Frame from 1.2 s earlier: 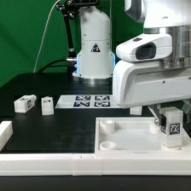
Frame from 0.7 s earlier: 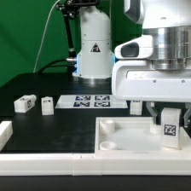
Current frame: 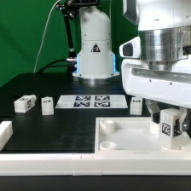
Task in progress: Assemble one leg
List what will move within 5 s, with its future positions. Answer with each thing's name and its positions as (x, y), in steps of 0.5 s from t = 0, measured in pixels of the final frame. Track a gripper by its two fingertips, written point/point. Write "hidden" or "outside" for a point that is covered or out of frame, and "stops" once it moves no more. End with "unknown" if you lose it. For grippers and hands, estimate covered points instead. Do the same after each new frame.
gripper: (163, 124)/(176, 128) (157, 121)/outside (158, 126)/outside (159, 129)/(189, 123) (167, 127)/(181, 125) (164, 126)/(180, 127) (163, 125)/(177, 129) (156, 124)/(189, 130) (155, 126)/outside (156, 129)/(188, 125) (163, 128)/(180, 126)

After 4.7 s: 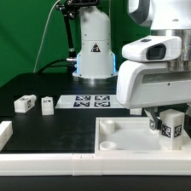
white tagged table leg: (172, 131) (172, 131) (172, 131) (172, 131) (172, 131) (172, 131) (171, 131) (170, 131) (169, 131) (161, 131) (156, 131)
white square tabletop: (143, 138) (143, 138) (143, 138) (143, 138) (143, 138) (143, 138) (142, 138) (139, 137) (139, 137) (134, 136) (130, 135)
gripper: (157, 129)/(186, 125) (165, 127)/(179, 126) (162, 126)/(179, 127) (166, 124)/(179, 128) (158, 122)/(189, 127) (152, 124)/(189, 124) (153, 126)/(186, 123) (162, 125)/(177, 124) (163, 124)/(180, 125) (154, 123)/(170, 126) (144, 121)/(171, 128)

